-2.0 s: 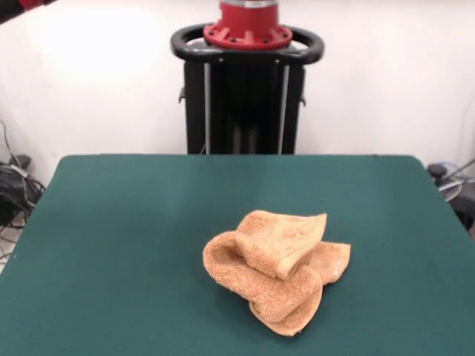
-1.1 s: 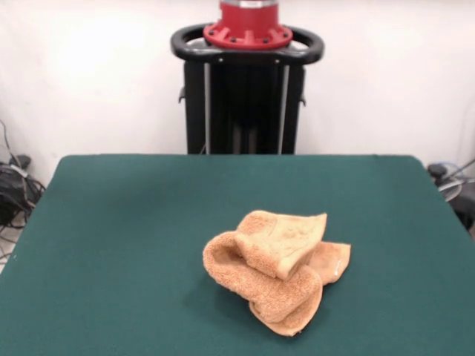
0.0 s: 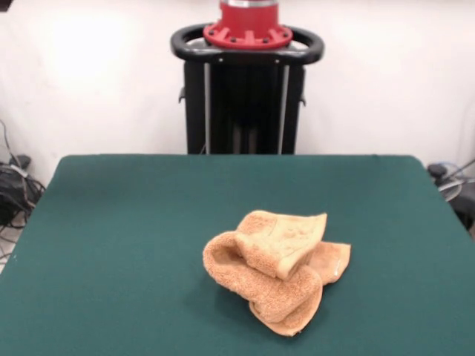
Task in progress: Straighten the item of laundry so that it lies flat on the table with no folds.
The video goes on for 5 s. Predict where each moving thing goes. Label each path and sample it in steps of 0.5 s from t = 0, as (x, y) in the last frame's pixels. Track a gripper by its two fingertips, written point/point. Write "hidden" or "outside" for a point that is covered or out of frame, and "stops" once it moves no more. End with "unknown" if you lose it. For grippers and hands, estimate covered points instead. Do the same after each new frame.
gripper: outside (2, 117)/outside (54, 140)/(33, 133) (92, 143)/(71, 139) (142, 147)/(120, 145) (205, 151)/(182, 151) (252, 157)/(230, 157) (281, 170)/(261, 169) (276, 180)/(256, 178) (274, 181)/(255, 178) (274, 178)/(255, 175)

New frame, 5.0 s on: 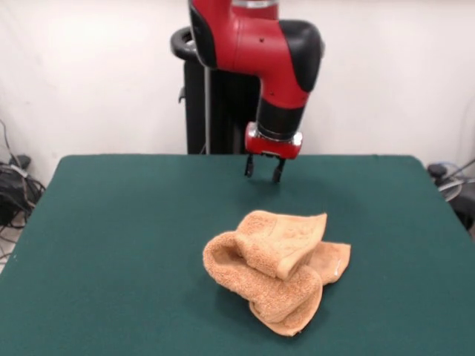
orange towel: (275, 267) (275, 267) (275, 267) (275, 268) (275, 270) (275, 271) (275, 271) (278, 273) (282, 275) stops
gripper: (274, 178)/(255, 175) (272, 179)/(253, 176) (273, 199)/(253, 194) (281, 232)/(259, 228) (281, 233)/(259, 228) (281, 233)/(259, 228) (281, 233)/(259, 228) (285, 233)/(264, 227) (299, 231)/(276, 225) (306, 228)/(282, 222) (314, 226)/(289, 220)

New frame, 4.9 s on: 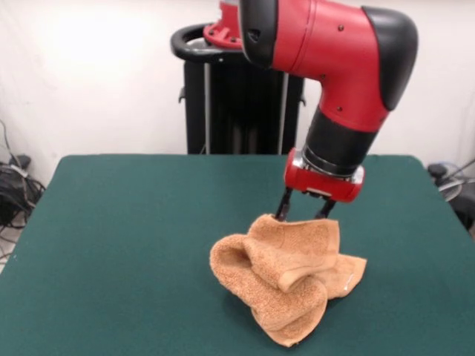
orange towel: (286, 274) (286, 274) (283, 273) (282, 272) (281, 271) (281, 269) (281, 267) (281, 267) (281, 266) (220, 216) (109, 188)
gripper: (313, 226)/(288, 220) (319, 226)/(294, 220) (306, 226)/(283, 220) (289, 231)/(268, 224) (277, 229)/(257, 222) (267, 225)/(247, 218) (256, 220)/(256, 220) (256, 220)/(256, 220) (251, 216)/(251, 216) (193, 172)/(193, 172) (77, 124)/(77, 124)

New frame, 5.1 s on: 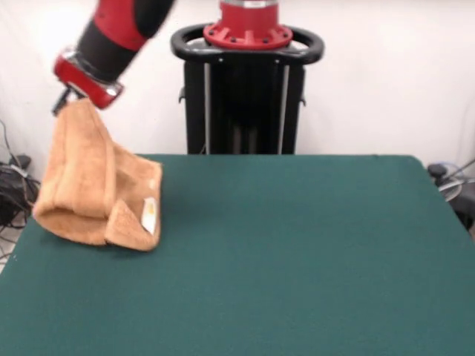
orange towel: (96, 185) (88, 172) (87, 167) (106, 156) (118, 144) (114, 140) (113, 145) (124, 139) (153, 89) (150, 62) (148, 61)
gripper: (61, 118)/(61, 118) (59, 104)/(59, 104) (79, 110)/(79, 110) (104, 98)/(104, 98) (116, 72)/(116, 72) (109, 63)/(109, 63) (109, 72)/(109, 72) (119, 73)/(119, 73) outside outside outside

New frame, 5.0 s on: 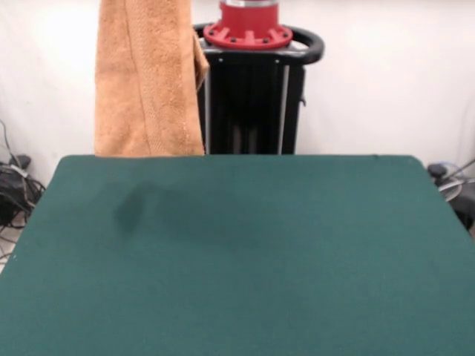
orange towel: (148, 61) (114, 50) (146, 108) (140, 211) (145, 224) (142, 221) (139, 236) (136, 247) (133, 256) (130, 255) (127, 236)
gripper: outside outside outside (159, 91)/(159, 91) (179, 108)/(179, 108) (176, 110)/(176, 110) (191, 146)/(191, 146) (207, 169)/(207, 169) (214, 202)/(214, 202) (196, 200)/(196, 200) (134, 159)/(134, 159)

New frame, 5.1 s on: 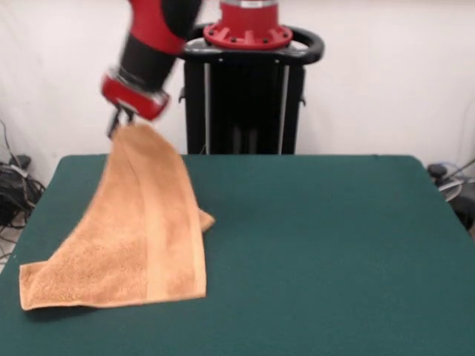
orange towel: (126, 231) (119, 194) (122, 196) (117, 215) stops
gripper: (123, 146)/(123, 146) (109, 104)/(109, 104) (125, 105)/(125, 105) (145, 115)/(130, 109) (151, 123)/(130, 114) (148, 124)/(126, 115) (139, 137)/(119, 129) (139, 149)/(118, 142) (147, 155)/(125, 148) (153, 159)/(131, 152) (160, 169)/(138, 163)

